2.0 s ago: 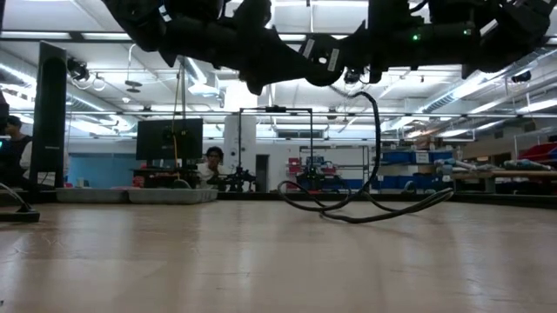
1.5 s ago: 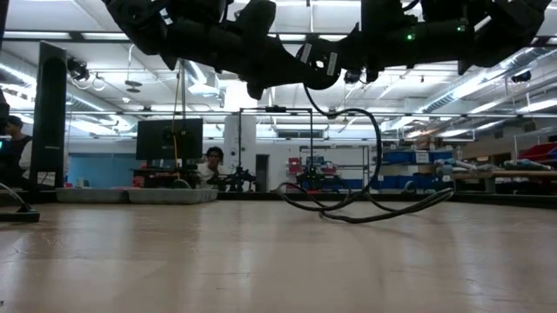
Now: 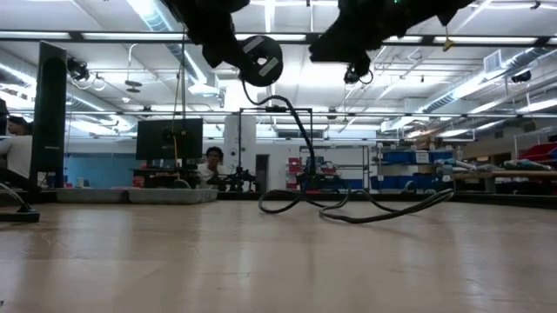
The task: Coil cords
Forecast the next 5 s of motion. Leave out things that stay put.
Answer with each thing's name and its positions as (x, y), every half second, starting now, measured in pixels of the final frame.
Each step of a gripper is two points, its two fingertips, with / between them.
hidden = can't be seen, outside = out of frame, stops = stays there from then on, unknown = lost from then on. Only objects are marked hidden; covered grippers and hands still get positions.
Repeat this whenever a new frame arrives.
black cable spool: (259, 61) (274, 84) (286, 78) (285, 81) (285, 79) (300, 75) (303, 68) (307, 60) (310, 53) (306, 57) (300, 51)
robot's left gripper: (250, 71)/(250, 71) (261, 93)/(261, 93) (275, 87)/(275, 87) (275, 87)/(275, 87) (262, 65)/(261, 61) (264, 73)/(263, 70) (286, 82)/(287, 79) (292, 75)/(293, 72) (301, 61)/(303, 58) (300, 66)/(300, 66) (292, 62)/(292, 62)
robot's right gripper: (311, 50)/(312, 58) (300, 62)/(300, 69) (287, 63)/(287, 70) (279, 73)/(280, 73) (281, 69)/(281, 69) (300, 64)/(300, 64) (309, 54)/(309, 54) (310, 42)/(310, 42) (310, 45)/(310, 45) (309, 45)/(310, 50) (331, 14)/(331, 24)

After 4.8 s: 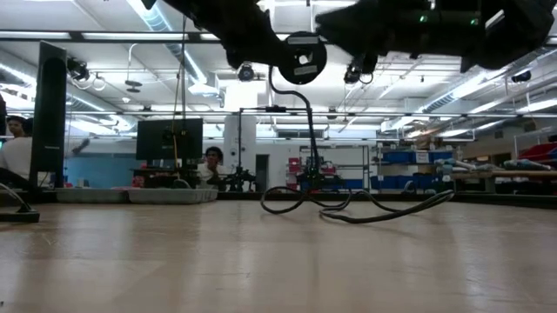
black cable spool: (302, 58) (296, 39) (303, 22) (307, 11) (307, 8) (305, 11) (295, 26) (291, 39) (302, 44) (313, 49) (316, 37)
black cord: (335, 180) (326, 180) (327, 176) (328, 173) (329, 172) (336, 173) (351, 174) (358, 168) (353, 162) (349, 157) (346, 157)
robot's left gripper: (297, 67)/(297, 67) (288, 49)/(288, 49) (302, 27)/(302, 27) (304, 21)/(304, 21) (305, 16)/(305, 16) (305, 18)/(305, 18) (289, 37)/(289, 37) (274, 48)/(274, 48) (281, 64)/(281, 64) (298, 59)/(298, 59) (314, 48)/(314, 48)
robot's right gripper: (319, 16)/(319, 26) (338, 46)/(335, 57) (309, 69)/(308, 82) (292, 74)/(290, 87) (283, 67)/(284, 74) (288, 108)/(288, 108) (333, 111)/(333, 111) (359, 88)/(359, 88) (360, 28)/(360, 28) (349, 8)/(348, 8) (325, 5)/(324, 6)

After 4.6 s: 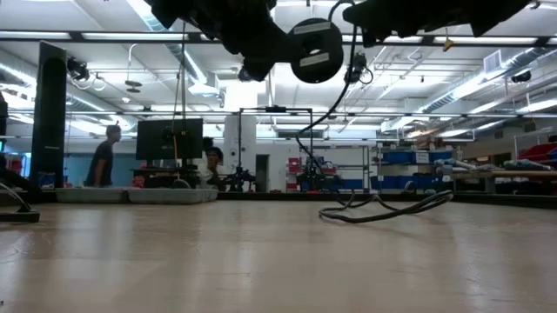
black cable spool: (315, 50) (316, 33) (317, 16) (318, 3) hidden hidden hidden hidden (317, 0) (309, 11) (300, 25)
black cord: (348, 156) (346, 158) (344, 160) (342, 161) (343, 158) (345, 155) (346, 152) (346, 154) (352, 155) (359, 156) (365, 156)
robot's left gripper: (302, 56)/(302, 56) (318, 45)/(318, 45) (325, 21)/(325, 21) outside outside outside outside outside outside (296, 9)/(296, 9) (288, 36)/(288, 36)
robot's right gripper: (347, 15)/(346, 15) (315, 9)/(315, 9) (304, 24)/(302, 25) (308, 5)/(304, 9) (322, 20)/(317, 25) (324, 34)/(321, 38) (330, 49)/(327, 53) (328, 57)/(327, 57) (342, 95)/(342, 95) (360, 84)/(360, 84) (387, 31)/(387, 32)

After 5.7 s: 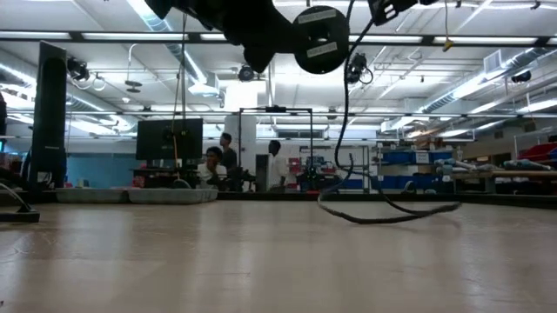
black cable spool: (319, 40) (335, 40) (346, 30) (344, 21) (334, 6) hidden hidden hidden hidden hidden hidden
black cord: (366, 162) (363, 170) (356, 173) (358, 174) (365, 171) (367, 169) (365, 167) (363, 165) (360, 162) (363, 161) (370, 160)
robot's left gripper: (309, 49)/(309, 49) (323, 48)/(323, 48) (344, 40)/(344, 40) (356, 11)/(356, 11) (358, 4)/(358, 4) outside outside outside outside outside outside
robot's right gripper: outside outside outside (318, 18)/(317, 19) (327, 20)/(319, 26) (332, 7)/(323, 15) outside (351, 7)/(340, 17) (341, 31)/(341, 32) (352, 32)/(351, 33) (384, 40)/(383, 40)

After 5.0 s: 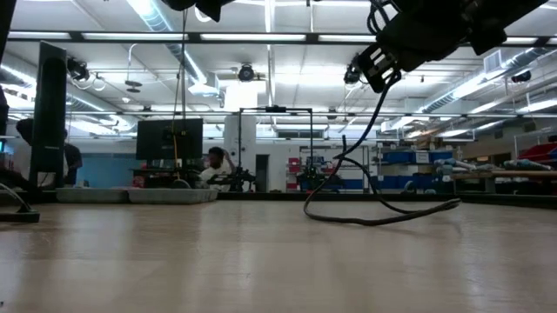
black cable spool: hidden (336, 0) (338, 1) (339, 8) (352, 12) (365, 14) (366, 0) (364, 0) (362, 0) (360, 0) hidden
black cord: (370, 160) (378, 152) (385, 149) (392, 148) (383, 156) (360, 163) (351, 163) (353, 160) (354, 160) (349, 161) (326, 162)
robot's left gripper: outside outside (326, 9)/(326, 9) (324, 23)/(324, 23) (343, 25)/(343, 25) (361, 24)/(361, 24) outside outside outside outside outside
robot's right gripper: (384, 40)/(383, 40) (410, 32)/(409, 33) (426, 1)/(425, 1) outside outside outside outside outside outside outside/(325, 2) outside/(336, 2)

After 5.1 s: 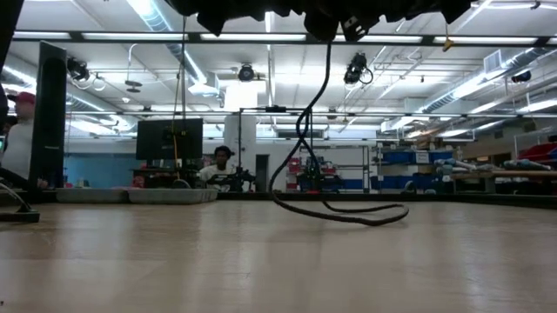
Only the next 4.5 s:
black cord: (320, 162) (313, 156) (311, 149) (383, 150) (449, 157) (449, 160) (450, 161) (451, 163) (453, 165) (468, 168)
robot's left gripper: outside outside outside outside outside outside outside outside outside (358, 2)/(358, 2)
robot's right gripper: outside/(337, 5) (354, 12)/(347, 20) (354, 40)/(348, 47) (365, 35)/(358, 45) (355, 72)/(352, 79) (381, 53)/(377, 61) (389, 68)/(385, 76) (393, 77)/(389, 85) (389, 89)/(388, 91) (410, 75)/(410, 76)

